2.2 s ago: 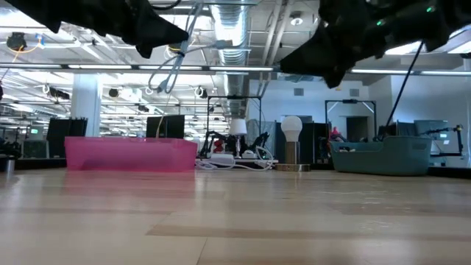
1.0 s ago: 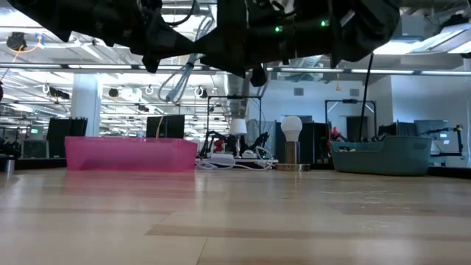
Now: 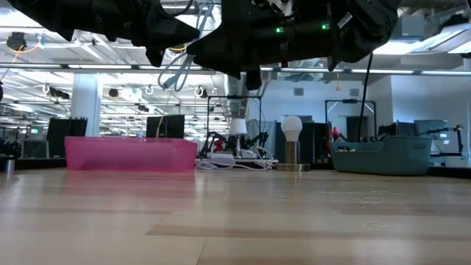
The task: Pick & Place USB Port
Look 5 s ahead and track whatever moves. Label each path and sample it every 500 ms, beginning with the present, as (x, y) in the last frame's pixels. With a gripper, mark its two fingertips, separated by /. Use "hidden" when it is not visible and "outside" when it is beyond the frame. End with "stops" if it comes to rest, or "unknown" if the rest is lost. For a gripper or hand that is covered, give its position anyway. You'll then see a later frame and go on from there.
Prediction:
light grey USB cable: (186, 50) (186, 49) (187, 49) (198, 57) (222, 69) (283, 91) (344, 113) (376, 128) (385, 135) (366, 145) (357, 149)
robot's left gripper: (201, 46)/(201, 46) (201, 46)/(201, 46) (201, 45)/(201, 45) (201, 47)/(200, 41) (191, 46)/(190, 40) (183, 55)/(181, 49) stops
robot's right gripper: (189, 52)/(194, 61) (189, 53)/(192, 57) (190, 54)/(191, 54) (192, 59)/(192, 59) (220, 67)/(220, 67) (294, 78)/(294, 78) (345, 99)/(345, 99) (373, 115)/(373, 115) (386, 124)/(386, 124) (384, 127)/(391, 125) (337, 91)/(343, 92)

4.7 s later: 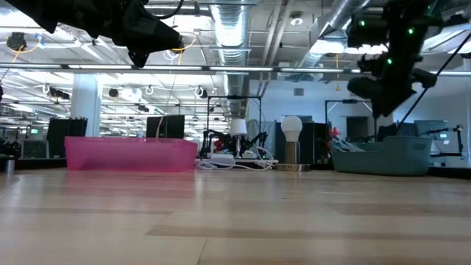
robot's right gripper: (375, 119)/(384, 117) (322, 74)/(325, 77) (372, 32)/(365, 42) (378, 15)/(369, 27) outside/(346, 11) outside outside outside outside outside outside

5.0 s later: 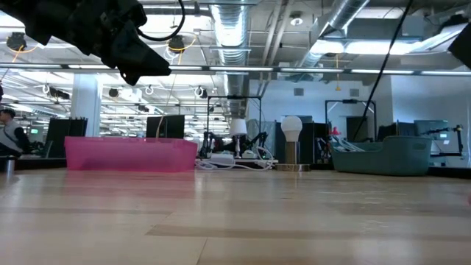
red USB cable: hidden hidden hidden hidden hidden (463, 158) (429, 92) (378, 84) (363, 98) (369, 116) (375, 133)
robot's right gripper: outside outside outside outside outside outside (433, 95)/(433, 95) (369, 80)/(369, 80) (355, 95)/(355, 95) (364, 109)/(364, 109) (383, 140)/(383, 140)

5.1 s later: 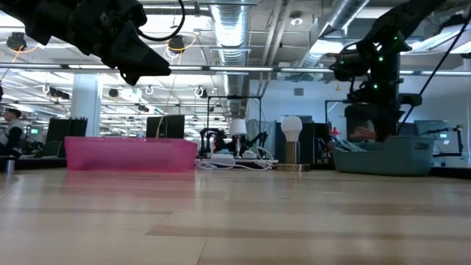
red USB cable: (376, 137) (373, 143) (371, 148) stops
robot's right gripper: (380, 140)/(380, 140) (372, 140)/(382, 137) (344, 110)/(349, 111) (334, 37)/(332, 43) (363, 18)/(355, 27) (363, 36)/(357, 45) outside outside outside outside outside

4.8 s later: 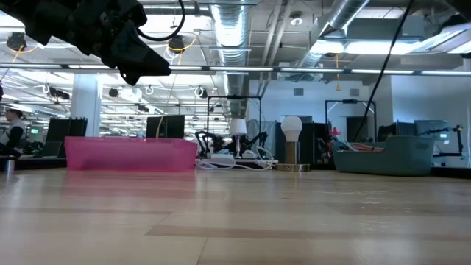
green braided cable: hidden hidden hidden hidden hidden (453, 243) (379, 145) (306, 46) (251, 42) (226, 45) (221, 60)
robot's right gripper: outside outside outside outside outside outside outside (353, 42)/(353, 42) (280, 47)/(280, 47) (258, 55)/(258, 55) (247, 61)/(247, 61)

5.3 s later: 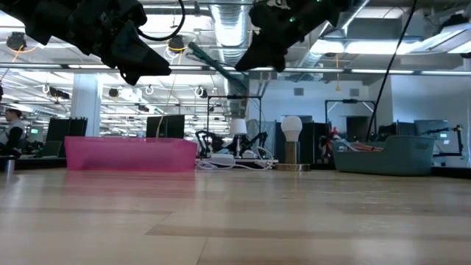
green braided cable: (218, 68) (179, 81) (159, 112) (157, 123) hidden hidden hidden hidden hidden hidden hidden
robot's right gripper: (236, 66)/(236, 66) (198, 84)/(198, 84) (175, 107)/(175, 107) (172, 125)/(172, 125) (167, 116)/(170, 119) (196, 81)/(198, 86) (223, 15)/(223, 21) (240, 20)/(239, 26) (264, 61)/(263, 66) (285, 53)/(283, 59) (299, 68)/(295, 74)

